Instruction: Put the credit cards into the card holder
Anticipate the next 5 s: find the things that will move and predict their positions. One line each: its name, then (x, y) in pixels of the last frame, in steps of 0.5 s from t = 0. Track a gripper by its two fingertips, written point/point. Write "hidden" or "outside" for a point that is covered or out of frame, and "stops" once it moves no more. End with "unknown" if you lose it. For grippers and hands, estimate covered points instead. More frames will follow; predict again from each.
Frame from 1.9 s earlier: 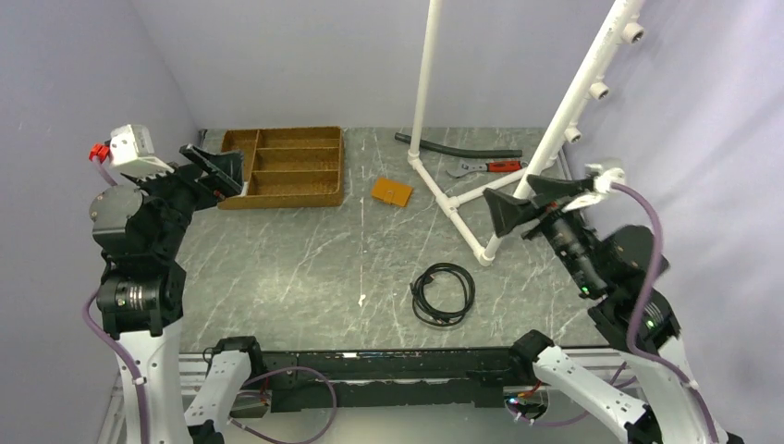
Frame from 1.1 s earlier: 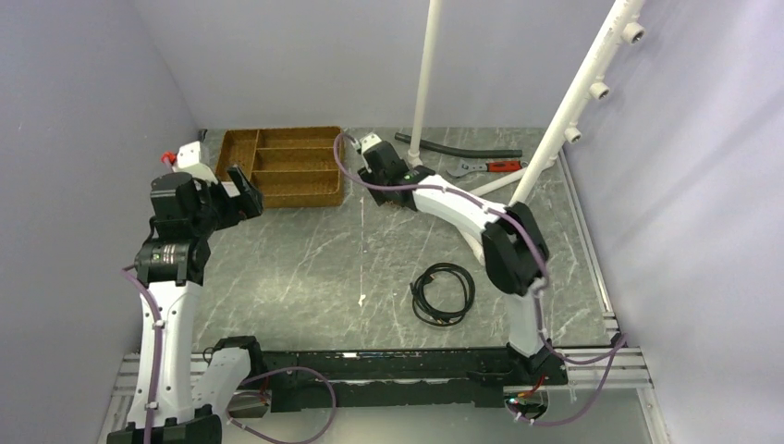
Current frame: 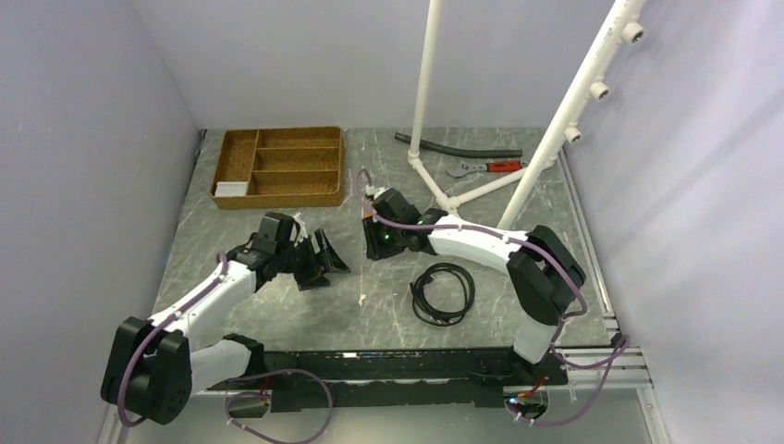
orange card holder: (379, 223) (385, 224) (364, 271) (363, 276) (363, 279) (359, 280) (355, 281) (349, 274) stops
robot's left gripper: (330, 281)/(348, 268) (343, 269)/(360, 256) (342, 275)/(354, 268) (358, 263)/(366, 260) (352, 277)/(363, 274) (352, 279)/(352, 279) (339, 282)/(339, 282) (338, 281)/(338, 281) (336, 281)/(336, 281) (337, 290)/(337, 290) (337, 290)/(337, 290)
robot's right gripper: (369, 254)/(380, 250) (383, 209)/(396, 208) (366, 256)/(375, 255) (375, 262)/(386, 262) (366, 274)/(377, 273) (367, 272)/(376, 272) (358, 289)/(380, 265) (360, 282)/(366, 275) (365, 267)/(369, 265) (357, 273)/(369, 266) (362, 261)/(363, 261)

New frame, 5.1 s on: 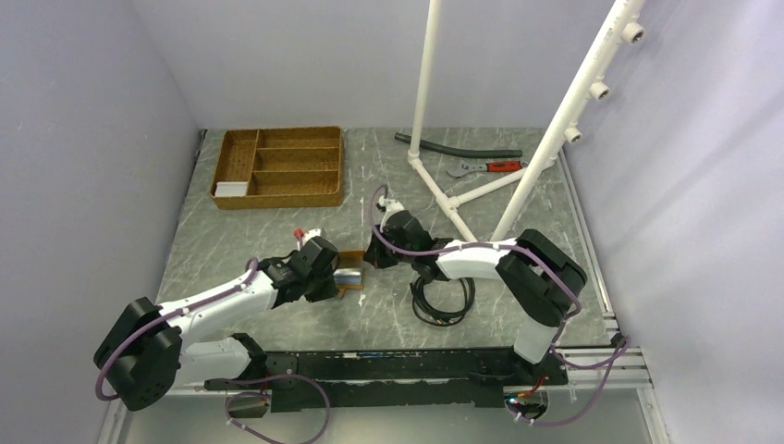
orange card holder: (348, 271) (350, 278) (349, 277) (354, 277) (372, 265) (380, 261) stops
robot's left gripper: (336, 292)/(336, 292) (329, 297)/(329, 297) (333, 293)/(333, 293) (334, 293)/(334, 293) (340, 283)/(340, 283) (346, 277)/(346, 277) (350, 279)/(350, 279) stops
robot's right gripper: (365, 256)/(365, 256) (372, 265)/(383, 264) (348, 290)/(368, 266) (350, 263)/(355, 259) (397, 256)/(397, 256) (406, 252)/(417, 252) (397, 253)/(421, 244) (370, 254)/(376, 251) (394, 248)/(401, 246) (376, 265)/(398, 250) (370, 278)/(391, 260)

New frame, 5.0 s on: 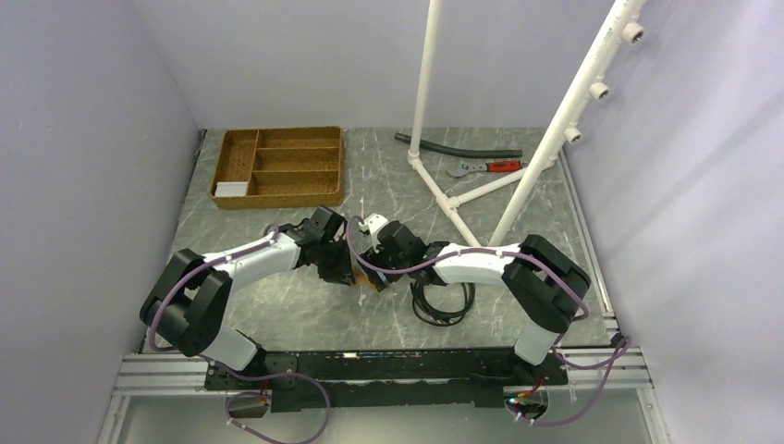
robot's left gripper: (351, 282)/(354, 281) (350, 284)/(353, 283) (350, 284)/(354, 284) (348, 285)/(352, 284) (358, 249)/(366, 247) (367, 265)/(367, 265) (368, 267)/(368, 267) (367, 267)/(367, 267) (366, 267)/(366, 267) (363, 270)/(363, 270) (361, 271)/(361, 271)
robot's right gripper: (370, 278)/(391, 260) (370, 273)/(390, 258) (375, 267)/(391, 257) (384, 259)/(388, 257) (384, 262)/(386, 261) (386, 260)/(396, 259) (407, 249)/(428, 243) (375, 263)/(380, 260) (375, 268)/(377, 266) (406, 247)/(413, 245) (369, 267)/(387, 256)

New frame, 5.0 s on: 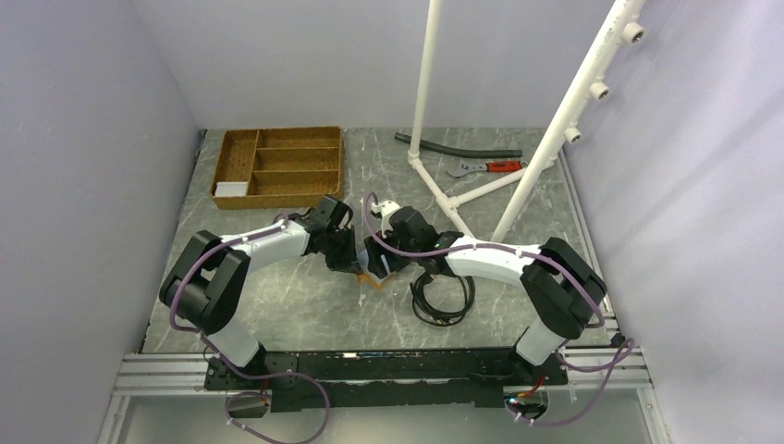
robot's left gripper: (361, 271)/(361, 271) (361, 268)/(361, 268) (363, 269)/(363, 269) (368, 262)/(368, 262) (370, 261)/(370, 261) (374, 262)/(374, 262) (374, 263)/(374, 263) (374, 264)/(374, 264) (374, 265)/(374, 265) (370, 265)/(373, 264) (383, 236)/(384, 235)
robot's right gripper: (369, 268)/(388, 255) (375, 272)/(392, 259) (377, 266)/(392, 258) (377, 265)/(392, 258) (384, 261)/(389, 259) (386, 260)/(393, 260) (397, 254)/(414, 250) (395, 251)/(417, 243) (383, 251)/(386, 250) (394, 253)/(396, 253) (396, 255)/(396, 255)

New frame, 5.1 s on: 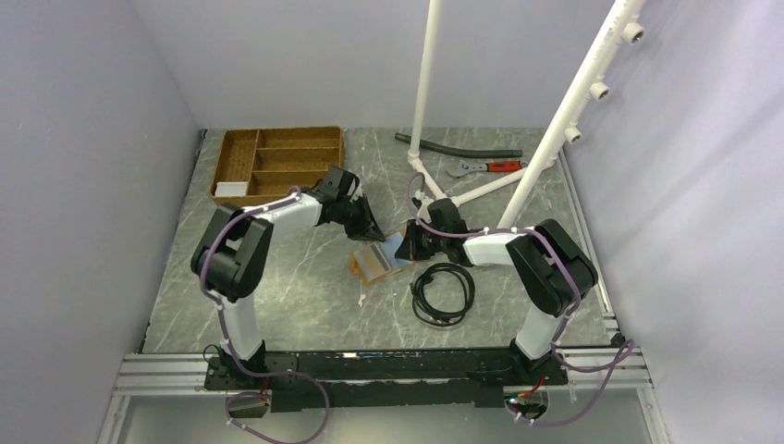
robot's left gripper: (385, 239)/(385, 239) (381, 255)/(381, 255) (375, 254)/(380, 252) (348, 263)/(363, 256) (231, 203)/(258, 182) (219, 193)/(234, 168) (228, 207)/(238, 182) (231, 204)/(238, 178) (228, 202)/(235, 175) (228, 204)/(234, 178) (229, 208)/(236, 184)
robot's right gripper: (397, 254)/(397, 254) (401, 254)/(401, 254) (403, 255)/(406, 255) (396, 257)/(412, 253) (394, 253)/(411, 248) (398, 253)/(415, 247) (401, 257)/(418, 251) stops

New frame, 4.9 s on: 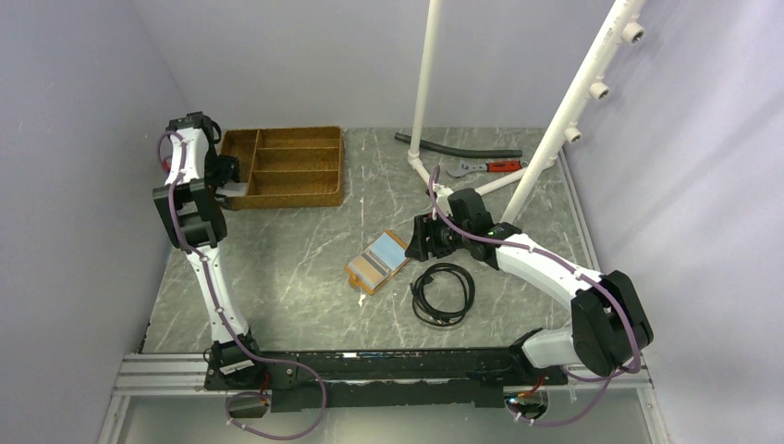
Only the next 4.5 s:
robot's left gripper: (229, 208)/(237, 184) (227, 206)/(235, 184) (229, 201)/(233, 192) (229, 201)/(231, 196) (219, 185)/(229, 163) (227, 194)/(236, 171) (227, 198)/(235, 174) (226, 198)/(234, 176) (228, 204)/(236, 185) (226, 202)/(237, 183)

